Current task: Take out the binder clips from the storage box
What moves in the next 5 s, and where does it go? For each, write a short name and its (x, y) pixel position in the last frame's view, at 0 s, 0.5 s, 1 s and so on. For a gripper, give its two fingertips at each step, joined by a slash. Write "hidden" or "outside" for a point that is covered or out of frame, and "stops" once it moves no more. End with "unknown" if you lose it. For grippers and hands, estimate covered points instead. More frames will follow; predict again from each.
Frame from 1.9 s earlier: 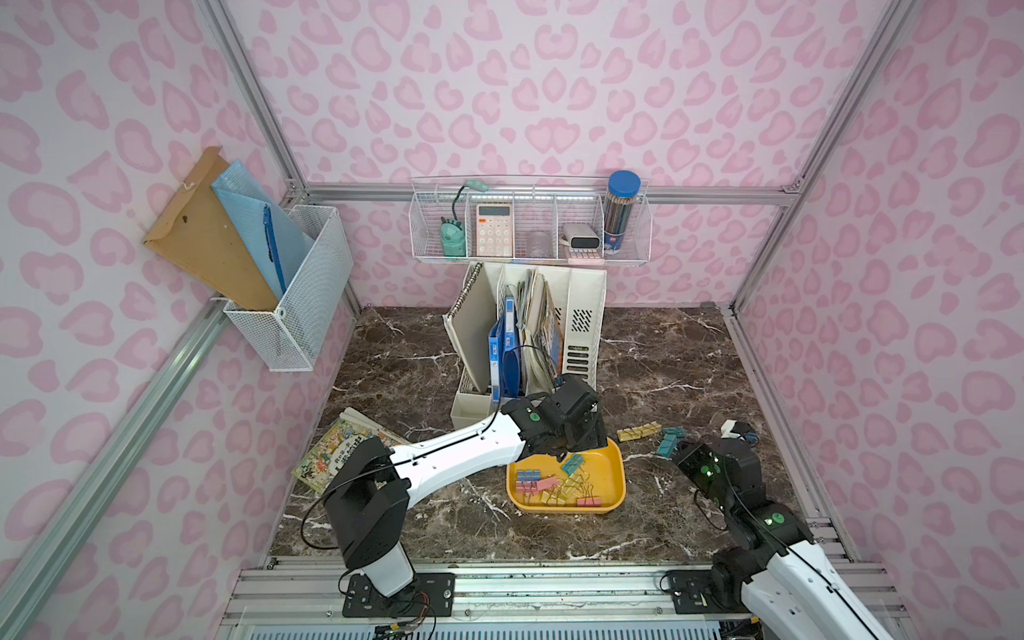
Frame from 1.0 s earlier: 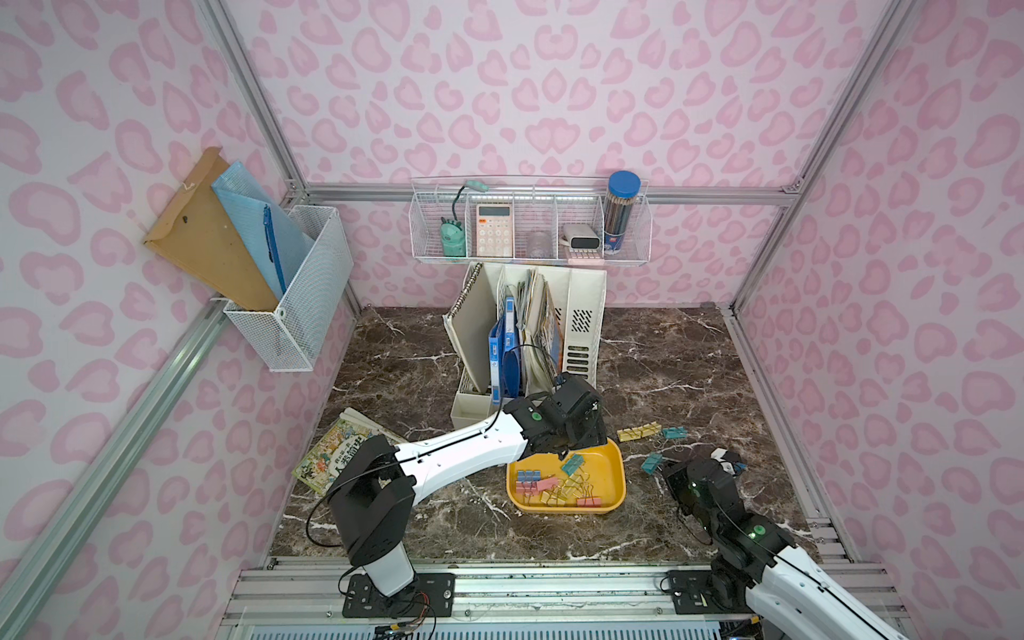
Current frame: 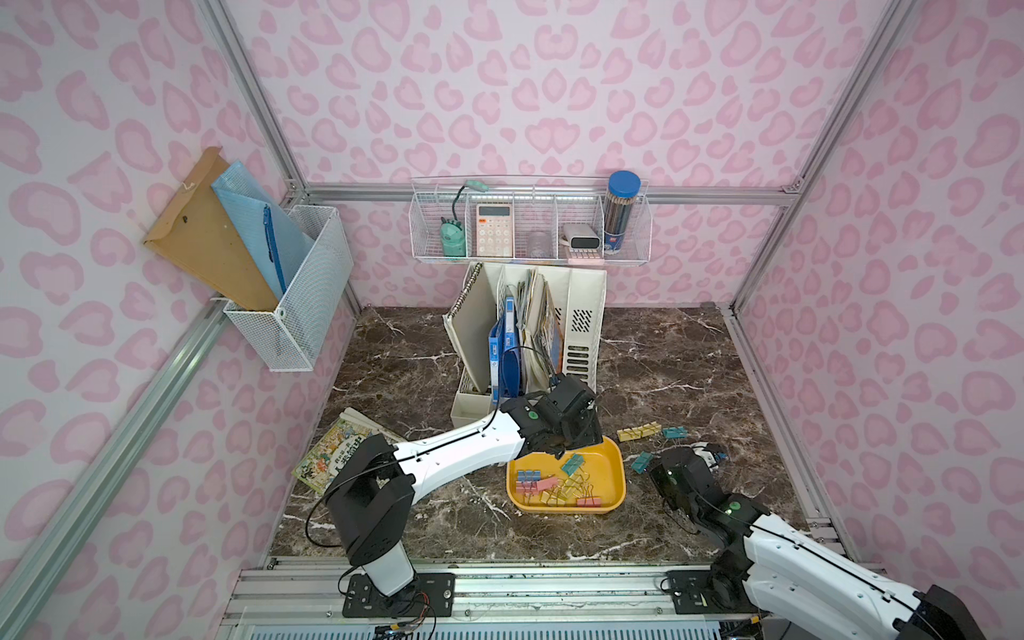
teal binder clip: (573, 464) (573, 464) (573, 464) (573, 464) (573, 464) (573, 464) (573, 463) (573, 461) (578, 451) (632, 427) (667, 452)
robot's left gripper: (574, 434)/(602, 427) (574, 435)/(601, 428) (575, 437)/(602, 432) (574, 441)/(600, 437) (574, 440)/(600, 436) (560, 438)/(586, 433) (529, 438)/(554, 431) (521, 441)/(547, 433) (525, 439)/(551, 431) (546, 434)/(581, 427) (587, 436)/(629, 435)
robot's right gripper: (652, 460)/(654, 463) (648, 452)/(654, 460) (647, 466)/(656, 472) (642, 469)/(646, 472) (637, 466)/(640, 469) (636, 456)/(643, 460) (582, 459)/(594, 462) (574, 465)/(579, 467) (578, 454)/(578, 454) (631, 430)/(631, 430) (670, 459)/(671, 459)

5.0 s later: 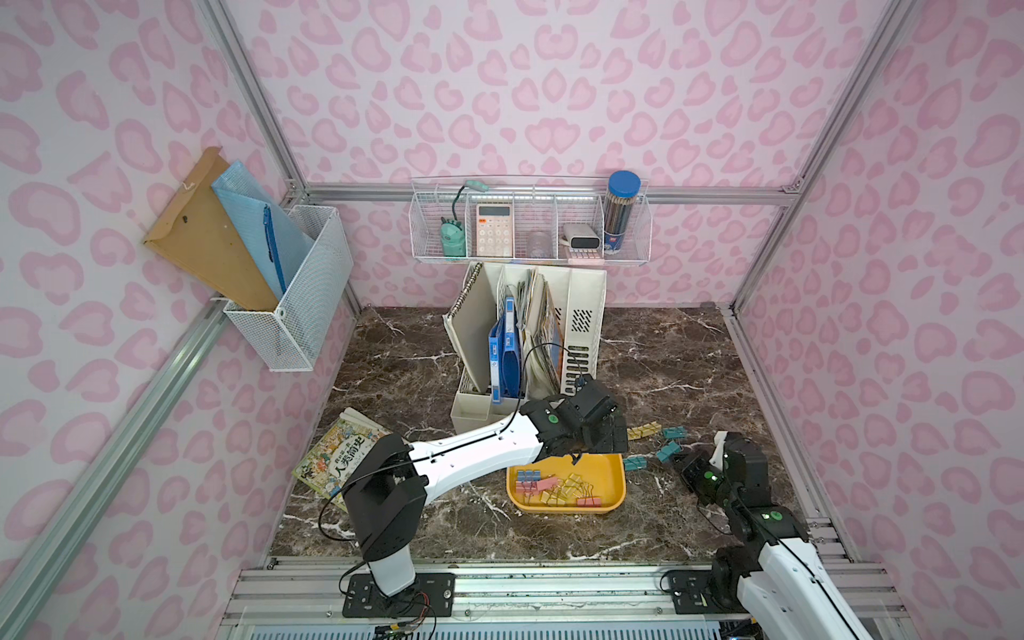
robot's left gripper: (586, 435)/(627, 434) (590, 437)/(632, 437) (588, 437)/(630, 437) (584, 438)/(627, 437) (583, 438)/(625, 437) (582, 438)/(624, 437) (580, 439)/(620, 437) (548, 452)/(573, 449) (546, 473)/(561, 464) (555, 472)/(564, 466) (562, 467)/(564, 466)
robot's right gripper: (671, 457)/(671, 457) (670, 465)/(670, 465) (667, 464)/(667, 465) (667, 464)/(667, 464) (667, 462)/(667, 463) (664, 456)/(665, 463) (662, 455)/(665, 463) (639, 445)/(647, 451) (602, 441)/(613, 444) stops

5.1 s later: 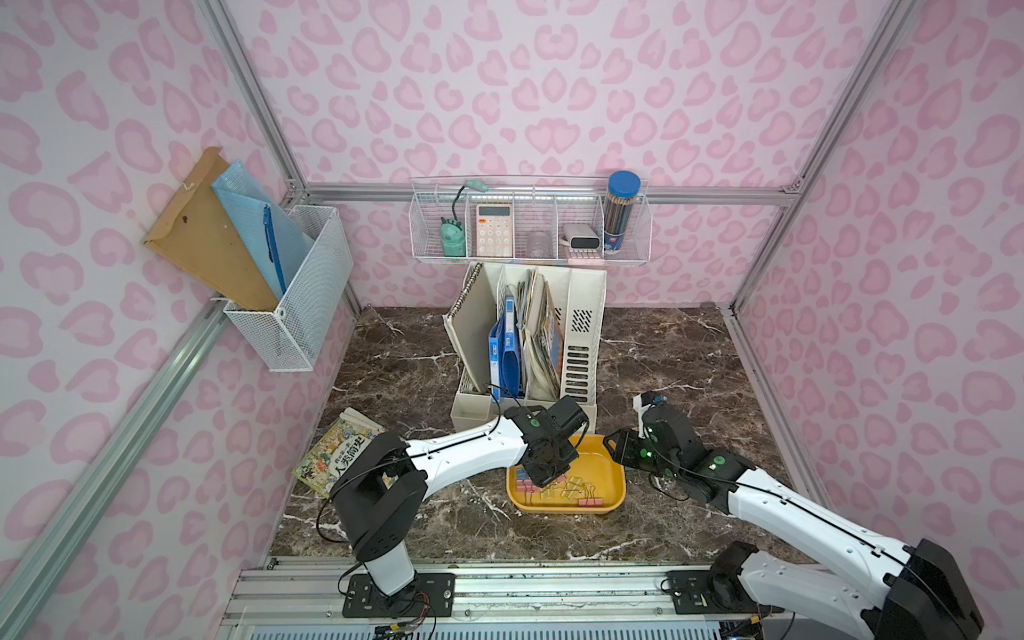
pink binder clip: (558, 478) (569, 464) (554, 439) (512, 436) (498, 458) (497, 464) (496, 467) (496, 467) hidden hidden hidden
robot's left gripper: (563, 467)/(563, 467) (571, 454)/(572, 453) (570, 442)/(570, 442) (486, 441)/(487, 441) (490, 460)/(491, 460) (495, 459)/(495, 458) (483, 462)/(489, 454) (489, 472)/(503, 458) (496, 474)/(508, 457) (505, 470)/(511, 459) (498, 468)/(501, 463)
robot's right gripper: (604, 440)/(618, 444) (607, 437)/(621, 441) (608, 434)/(622, 438) (580, 430)/(595, 431) (574, 433)/(589, 433) (574, 434)/(590, 435) (564, 442)/(579, 441) (547, 454)/(562, 452) stops

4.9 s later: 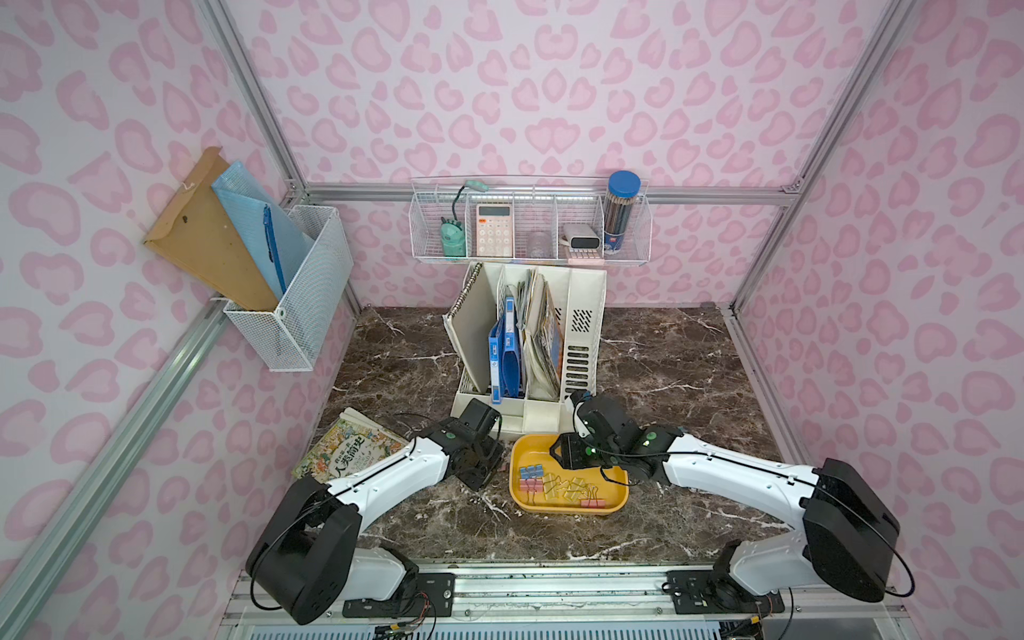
blue binder clip: (531, 472) (531, 472) (531, 472) (530, 474) (530, 467) (530, 462) (538, 445) (591, 425) (659, 426) (679, 447) (683, 459)
pink binder clip: (531, 486) (531, 486) (531, 486) (531, 486) (533, 483) (538, 480) (543, 470) stops
robot's left gripper: (498, 469)/(502, 464) (492, 467)/(498, 460) (481, 462)/(490, 452) (476, 455)/(485, 445) (479, 454)/(489, 445) (486, 450)/(495, 441) (494, 445)/(506, 436) (514, 439)/(529, 432) (566, 443)/(587, 440) (580, 446)/(611, 444) (573, 441)/(606, 440)
robot's right gripper: (550, 451)/(567, 450) (547, 455)/(562, 454) (531, 475)/(547, 473) (528, 480)/(538, 479) (528, 471)/(535, 471) (532, 465)/(535, 465) (536, 453)/(536, 453) (578, 429)/(578, 429) (684, 443)/(684, 443) (690, 462)/(690, 462) (688, 458)/(689, 462)

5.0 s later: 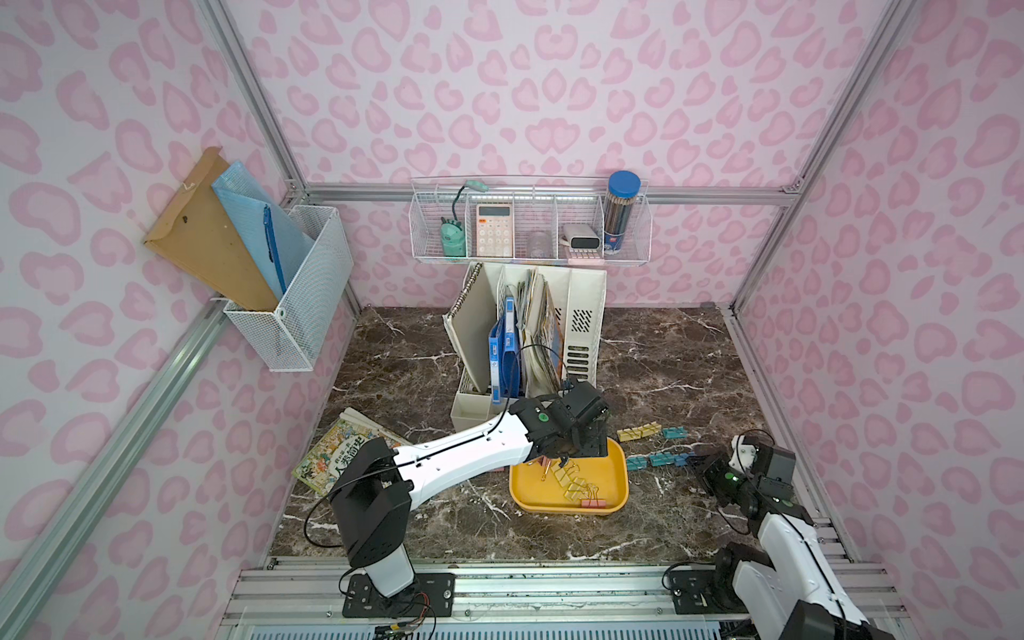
pink binder clip: (546, 464) (546, 464) hidden hidden hidden hidden hidden (507, 418) (483, 421) (448, 433) (440, 461)
robot's left gripper: (573, 441)/(606, 440) (564, 440)/(593, 438) (534, 460)/(552, 457) (535, 469)/(549, 468) (541, 472)/(550, 471) (549, 466)/(550, 466) (554, 449)/(555, 448) (537, 435)/(538, 435) (494, 437)/(495, 436) (457, 452)/(457, 451) (451, 469)/(451, 468)
robot's right gripper: (688, 458)/(689, 462) (693, 454)/(699, 463) (677, 429)/(686, 437) (643, 425)/(654, 430) (643, 427)/(654, 433) (642, 427)/(653, 432) (626, 426)/(635, 429) (600, 434)/(611, 432) (590, 436)/(601, 433) (584, 436)/(595, 433) (580, 437)/(591, 434)

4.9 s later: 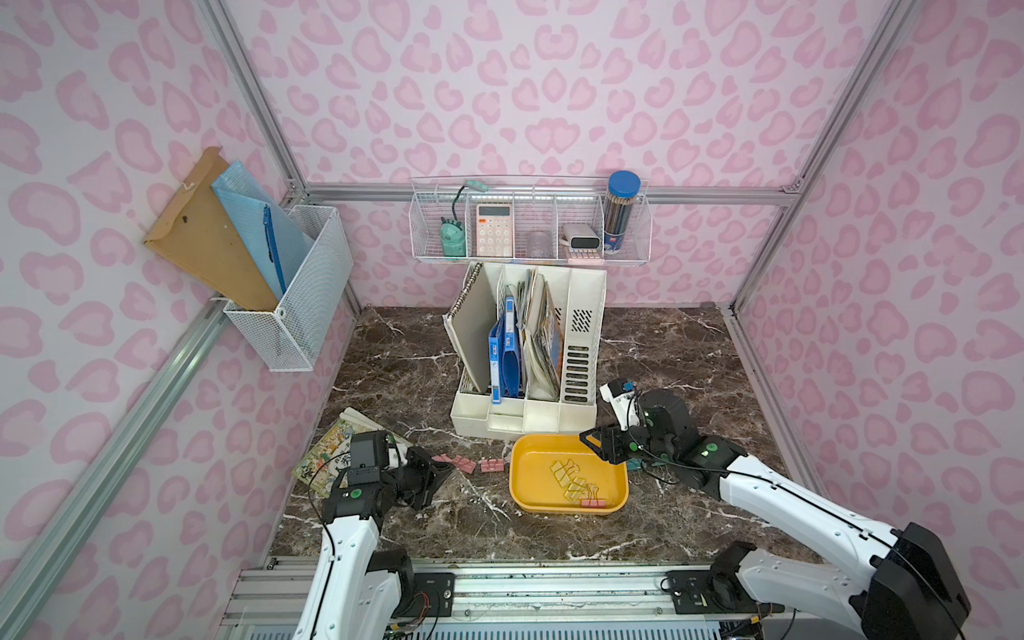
yellow binder clip: (563, 472) (563, 472) (563, 472) (563, 472) (562, 473) (559, 462) (626, 447) (658, 466) (645, 468) (579, 481) (482, 505)
robot's left gripper: (453, 468)/(454, 467) (447, 463)/(447, 462) (449, 466)/(449, 462) (430, 479)/(434, 464) (445, 462)/(461, 442) (483, 451)/(506, 439) (542, 440)/(569, 434) (561, 439)/(590, 435) (560, 438)/(588, 435) (484, 430)/(510, 417) (390, 469)/(411, 443)
robot's right gripper: (580, 437)/(591, 434) (575, 435)/(586, 432) (569, 435)/(580, 431) (563, 452)/(577, 448) (561, 466)/(569, 463) (561, 460)/(561, 459) (642, 437)/(643, 437) (676, 467)/(676, 467) (665, 481)/(665, 481) (576, 466)/(576, 466) (469, 493)/(470, 493)

